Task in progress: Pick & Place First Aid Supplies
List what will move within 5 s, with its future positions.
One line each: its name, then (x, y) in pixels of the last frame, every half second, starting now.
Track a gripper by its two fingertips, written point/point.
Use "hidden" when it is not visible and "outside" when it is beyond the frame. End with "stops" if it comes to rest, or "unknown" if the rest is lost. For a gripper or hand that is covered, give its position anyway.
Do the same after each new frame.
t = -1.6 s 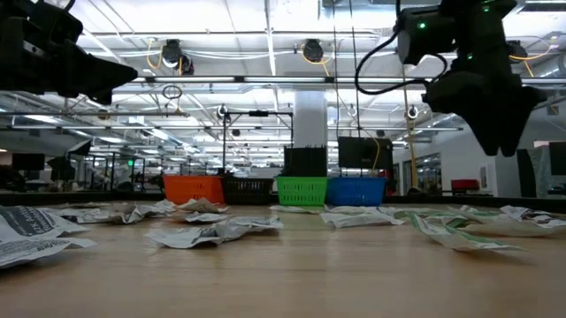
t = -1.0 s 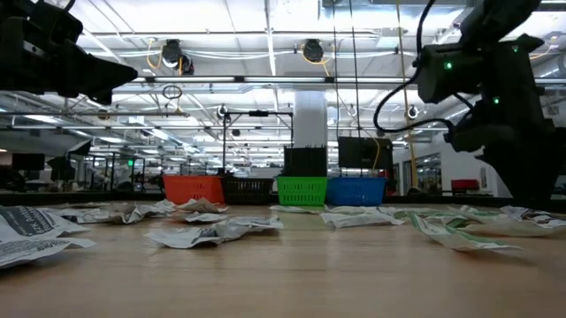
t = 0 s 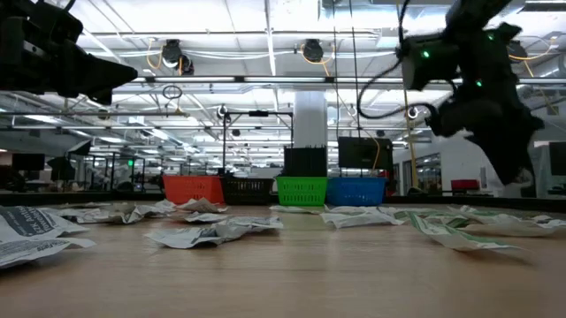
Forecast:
white and purple sachet: (519, 181) (462, 161) (404, 141) (367, 155) (358, 174) hidden hidden hidden hidden hidden hidden
robot's right gripper: (505, 173)/(505, 173) (466, 130)/(466, 130) (407, 137)/(407, 137) (367, 152)/(367, 152) (359, 176)/(359, 176) (356, 181)/(361, 180) (353, 155)/(364, 155) (365, 143)/(378, 144) (411, 125)/(424, 127) (455, 129)/(468, 131) (483, 191)/(495, 189)

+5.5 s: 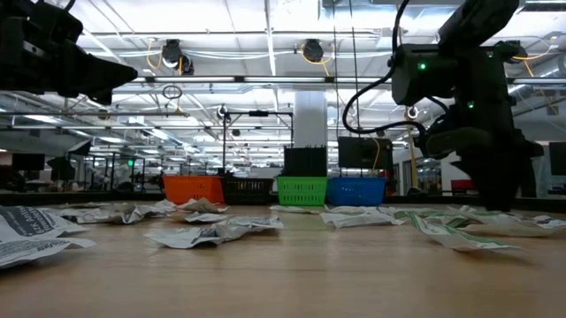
small flat white sachet: (495, 215) (483, 184) (465, 137) (422, 134) (374, 147) (359, 167) hidden hidden hidden hidden hidden
robot's right gripper: (492, 211)/(497, 209) (484, 177)/(484, 177) (463, 129)/(463, 129) (427, 127)/(427, 127) (378, 145)/(378, 145) (363, 160)/(363, 160) (362, 185)/(363, 185) (359, 170)/(367, 170) (363, 144)/(375, 145) (401, 134)/(412, 135) (496, 119)/(505, 123)

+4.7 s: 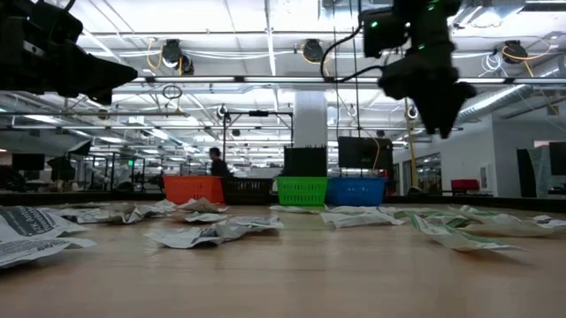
white and purple sachet: (554, 220) (554, 220) (554, 220) (556, 219) (548, 194) (522, 142) (475, 118) (409, 124) (370, 136) (358, 162) hidden
robot's right gripper: (429, 129)/(440, 131) (519, 126)/(528, 129) (557, 187)/(561, 186) outside (556, 190)/(556, 190) (519, 134)/(519, 134) (479, 111)/(479, 111) (410, 122)/(410, 122) (371, 133)/(371, 133) (361, 159)/(361, 159) (359, 180)/(360, 180)

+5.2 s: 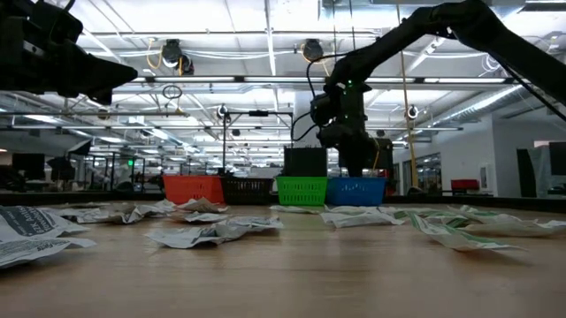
crinkled white sachet: (559, 225) (559, 225) (559, 225) (559, 225) (559, 225) (559, 225) (559, 225) (560, 221) (532, 199) (483, 163) (434, 128)
robot's right gripper: (357, 174)/(360, 174) (359, 144)/(367, 145) (387, 135)/(395, 137) (463, 116)/(470, 120) (513, 100)/(520, 104) (530, 117)/(535, 120) (559, 183)/(561, 183) outside (531, 160)/(531, 160) (480, 102)/(480, 103) (433, 121)/(433, 121)

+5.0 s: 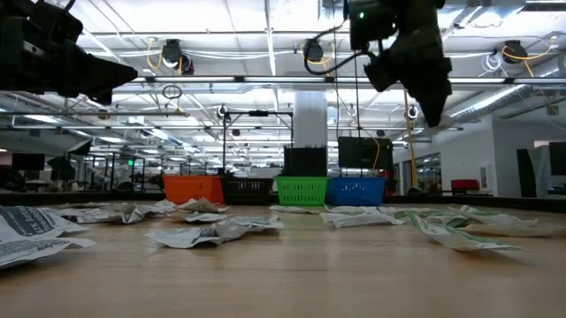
crinkled white sachet: (434, 128) (424, 138) (392, 142) (350, 173) hidden hidden hidden hidden hidden hidden hidden
robot's right gripper: (433, 121)/(433, 121) (425, 134)/(425, 134) (394, 139)/(394, 139) (354, 168)/(354, 168) (356, 161)/(362, 161) (368, 128)/(378, 130) (425, 112)/(433, 115) outside outside outside outside

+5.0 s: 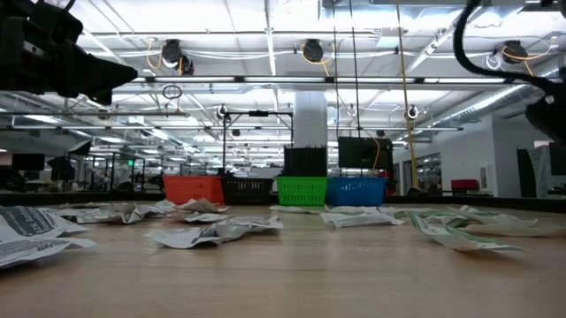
white sachet with dark print: hidden hidden (534, 90) (432, 132) (429, 142) (381, 149) (355, 158) (351, 173) hidden hidden hidden
robot's right gripper: outside outside (532, 82)/(532, 82) (429, 124)/(429, 124) (427, 136)/(427, 136) (381, 144)/(381, 144) (359, 156)/(359, 156) (353, 173)/(353, 173) (353, 166)/(359, 166) (355, 134)/(361, 135) (368, 118)/(371, 121)

